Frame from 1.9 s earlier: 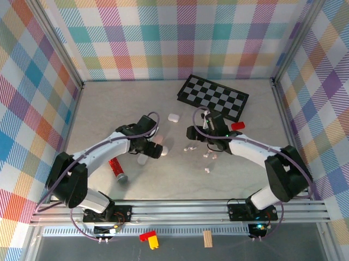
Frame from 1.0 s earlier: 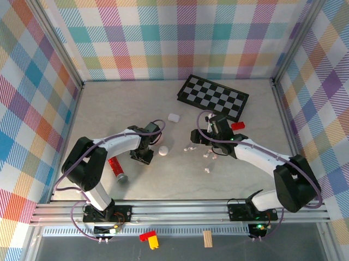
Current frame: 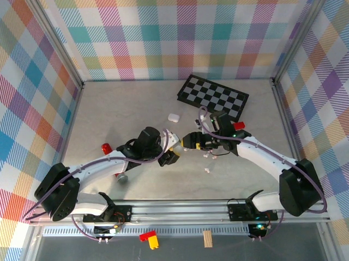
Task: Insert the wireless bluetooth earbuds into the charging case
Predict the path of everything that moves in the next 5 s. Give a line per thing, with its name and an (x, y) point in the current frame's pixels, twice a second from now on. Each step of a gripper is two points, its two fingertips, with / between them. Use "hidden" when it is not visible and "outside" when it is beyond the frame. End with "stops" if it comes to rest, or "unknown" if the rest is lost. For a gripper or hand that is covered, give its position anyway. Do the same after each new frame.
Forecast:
white oval charging case: (178, 148) (179, 148) (180, 143) (181, 136) (183, 131) (183, 128) (182, 128) (182, 128) (181, 129) (180, 134) (179, 138)
robot's left gripper: (175, 149)/(179, 155) (177, 149)/(181, 156) (176, 148)/(180, 155) (171, 138)/(181, 151) (173, 128)/(182, 140) (182, 123)/(188, 134) (185, 124)/(189, 134) (184, 124)/(189, 134) (185, 125)/(188, 133) (183, 124)/(186, 131) (181, 135)/(182, 142)
robot's right gripper: (181, 144)/(189, 146) (179, 150)/(184, 151) (179, 149)/(181, 150) (186, 139)/(187, 140) (187, 130)/(187, 132) (187, 127)/(186, 129) (187, 127)/(186, 129) (187, 127)/(186, 129) (187, 126)/(186, 128) (192, 124)/(191, 130) (191, 141)/(199, 129)

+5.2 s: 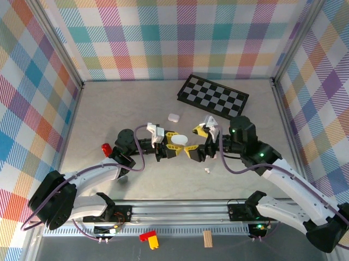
white oval charging case: (179, 140) (178, 140) (178, 141) (179, 141) (179, 140) (180, 138) (182, 136) (182, 135) (182, 134) (181, 133) (179, 130)
robot's left gripper: (182, 139)/(183, 146) (182, 140)/(182, 147) (182, 142)/(182, 149) (182, 145)/(182, 152) (182, 145)/(182, 152) (181, 136)/(183, 150) (183, 136)/(185, 148) (184, 137)/(185, 146) (184, 138)/(185, 145) (184, 136)/(185, 142) (181, 132)/(182, 138)
robot's right gripper: (186, 148)/(193, 132) (182, 145)/(191, 130) (183, 138)/(193, 125) (182, 137)/(187, 129) (183, 137)/(183, 136) (184, 133)/(185, 133) (185, 131)/(186, 130) (185, 131)/(186, 131) (185, 132)/(186, 130) (189, 134)/(197, 122) (211, 138)/(220, 136)

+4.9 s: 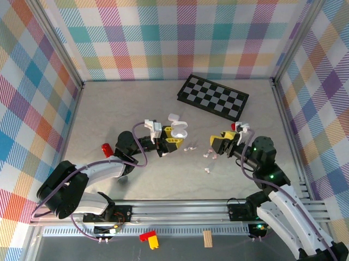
robot's right gripper: (211, 137)/(220, 133) (207, 157)/(217, 159) (201, 166)/(210, 169) (198, 171)/(207, 173) (202, 164)/(210, 166) (200, 166)/(208, 167) (201, 168)/(207, 170) (202, 169)/(206, 170) (206, 167)/(208, 167) (211, 155)/(213, 155) (204, 141)/(206, 141)

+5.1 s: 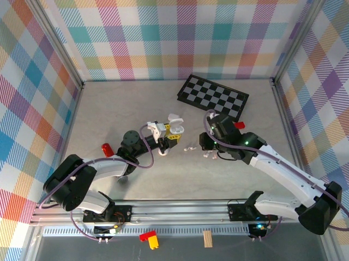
robot's right gripper: (201, 139)/(203, 139) (179, 126)/(181, 126) (173, 128)/(175, 127) (172, 129)/(177, 127) (188, 137)/(194, 136) (211, 153)/(216, 155) (204, 154)/(209, 157) (204, 154)/(208, 156) (204, 152)/(208, 155) (204, 150)/(206, 152) (204, 148)/(207, 148)

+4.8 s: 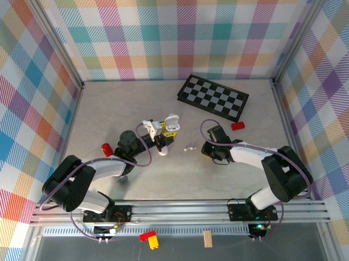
white oval charging case: (172, 123) (173, 126) (174, 130) (175, 133) (175, 133) (174, 133) (175, 133) (174, 134) (174, 133) (173, 130) (171, 129)
white earbud: (174, 127) (176, 129) (177, 134) (177, 136) hidden hidden hidden (177, 137) hidden hidden hidden
robot's left gripper: (172, 125)/(176, 131) (173, 127)/(177, 133) (174, 133)/(177, 139) (175, 135)/(178, 141) (175, 135)/(178, 141) (175, 135)/(178, 141) (175, 135)/(178, 140) (175, 135)/(178, 141) (175, 133)/(177, 139) (173, 129)/(176, 134) (172, 127)/(175, 133)
robot's right gripper: (204, 150)/(206, 151) (203, 141)/(206, 140) (191, 131)/(194, 130) (179, 133)/(182, 131) (178, 134)/(180, 132) (177, 136)/(180, 133) (177, 135)/(185, 128) (176, 121)/(183, 119) (178, 127)/(188, 124) (174, 127)/(179, 131) (172, 127)/(172, 129)

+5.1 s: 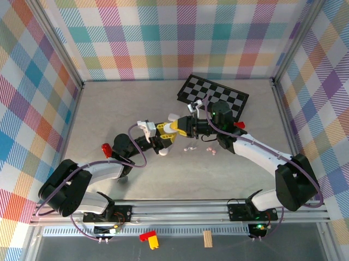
white oval charging case: (171, 128) (194, 125) (200, 128) (201, 128) hidden (201, 128) (201, 128) hidden hidden hidden hidden
pink round charging case: hidden (158, 140) hidden (158, 140) hidden hidden hidden (163, 130) (167, 132) (171, 135) (176, 138)
robot's left gripper: (172, 127)/(175, 133) (170, 125)/(178, 142) (172, 132)/(181, 149) (162, 127)/(176, 140) (150, 130)/(165, 139) (151, 135)/(162, 143) (153, 138)/(160, 142) (157, 133)/(162, 137) (174, 131)/(177, 137) (179, 135)/(182, 142) (178, 135)/(181, 143)
robot's right gripper: (172, 127)/(172, 129) (196, 123)/(197, 125) (203, 127)/(205, 130) (200, 123)/(209, 129) (199, 121)/(211, 125) (198, 129)/(211, 132) (198, 131)/(211, 134) (196, 132)/(208, 134) (183, 134)/(191, 137) (181, 136)/(186, 138) (181, 137)/(184, 138)

